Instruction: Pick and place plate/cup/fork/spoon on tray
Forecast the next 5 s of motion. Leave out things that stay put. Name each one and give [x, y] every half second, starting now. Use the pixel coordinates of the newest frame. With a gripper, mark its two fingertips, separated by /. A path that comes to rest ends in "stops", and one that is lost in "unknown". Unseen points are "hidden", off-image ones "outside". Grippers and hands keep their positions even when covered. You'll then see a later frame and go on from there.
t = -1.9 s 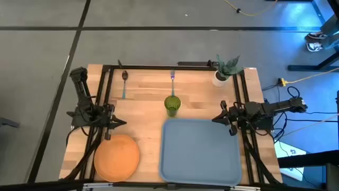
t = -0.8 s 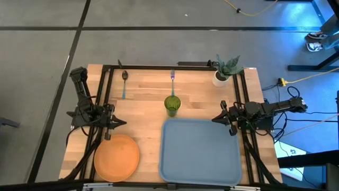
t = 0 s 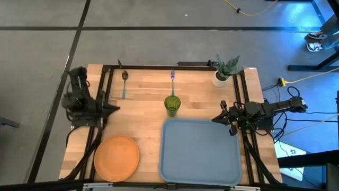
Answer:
robot's left gripper: [120, 109]/[120, 109] [113, 91]/[113, 91] [115, 107]/[115, 107] [114, 128]/[114, 128] [123, 134]/[123, 134] [130, 138]/[130, 138] [132, 137]/[132, 138] [131, 138]/[131, 140] [144, 124]/[143, 126] [161, 105]/[160, 107] [170, 111]/[168, 113]

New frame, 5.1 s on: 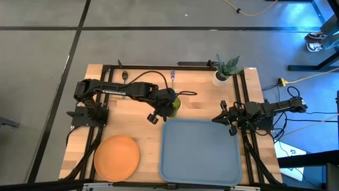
green translucent cup: [172, 106] [172, 106] [174, 106] hidden [174, 107] [171, 122] hidden hidden hidden hidden hidden
robot's left gripper: [170, 111]/[168, 113] [169, 110]/[168, 112] [171, 107]/[170, 110] [171, 110]/[171, 110] [170, 114]/[170, 114] [166, 132]/[166, 132] [170, 136]/[170, 136] [173, 134]/[172, 135] [173, 130]/[172, 132] [173, 130]/[172, 132] [176, 121]/[175, 123]

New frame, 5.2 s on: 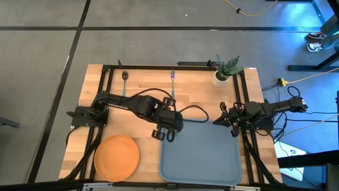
green translucent cup: hidden [174, 126] [174, 126] [174, 126] [174, 126] [174, 126] [173, 124] [172, 119] [172, 119] [172, 117] [171, 114]
blue tray: [200, 152] [200, 152] [200, 152] [200, 152] [200, 152] [200, 152] [199, 150] [198, 144] [198, 144] [197, 142] [196, 139]
robot's left gripper: [171, 120]/[171, 122] [159, 136]/[159, 136] [156, 144]/[156, 144] [152, 149]/[152, 149] stops
robot's right gripper: [213, 124]/[213, 123] [218, 123]/[218, 122] [215, 133]/[215, 133] [209, 138]/[209, 137] [201, 130]/[202, 129] [196, 125]/[196, 125] [191, 118]/[191, 118] [188, 112]/[188, 111] [192, 124]/[192, 123] [193, 115]/[193, 115] [190, 110]/[191, 109]

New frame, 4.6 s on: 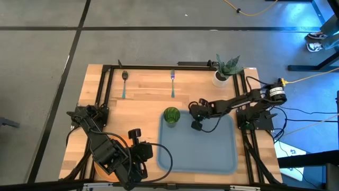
green translucent cup: [172, 117] [171, 113] [170, 109] stops
blue tray: [197, 142] [196, 138] [194, 134] stops
robot's left gripper: [151, 150]/[151, 150] [151, 150]/[151, 150] [151, 150]/[151, 150] [147, 156]/[147, 156] [141, 164]/[141, 164] [135, 161]/[135, 161] [128, 165]/[128, 165] [130, 161]/[132, 163] [139, 162]/[141, 163] stops
robot's right gripper: [192, 115]/[193, 114] [190, 109]/[191, 108] [187, 106]/[188, 106] [194, 112]/[194, 111] [197, 116]/[197, 115] stops

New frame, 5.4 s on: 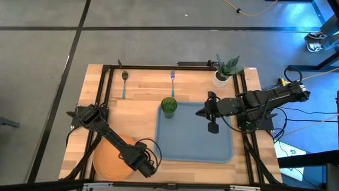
orange plate: [115, 157] [117, 155] [129, 139] [143, 131] [161, 136] [178, 142] [192, 143] [197, 134] stops
robot's left gripper: [135, 160]/[137, 160] [136, 160]/[136, 160] [133, 152]/[133, 152] [147, 143]/[147, 143] [146, 159]/[146, 159] [164, 156]/[164, 156] [178, 156]/[178, 156] [182, 147]/[182, 147] [184, 145]/[184, 145] [186, 147]/[185, 148] [190, 147]/[189, 148]
robot's right gripper: [196, 114]/[196, 113] [196, 114]/[196, 113] [197, 116]/[197, 115] [207, 121]/[207, 120] [210, 121]/[210, 120] [211, 122]/[211, 121] [211, 120]/[211, 119] stops

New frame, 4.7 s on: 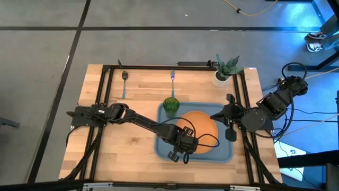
robot's left gripper: [186, 147]/[185, 148] [190, 141]/[190, 141] [163, 133]/[163, 133] [153, 125]/[153, 125] [138, 106]/[138, 106] [128, 95]/[128, 95] [123, 87]/[125, 88] [122, 87]/[124, 88] [125, 91]/[126, 92] stops
robot's right gripper: [211, 118]/[211, 117] [212, 119]/[212, 118] [222, 121]/[222, 120] [226, 124]/[227, 123] [225, 120]/[226, 119] [210, 123]/[210, 123] [205, 114]/[205, 113] [212, 113]/[213, 112] [235, 129]/[235, 129] [236, 130]/[237, 129] [229, 140]/[230, 140]

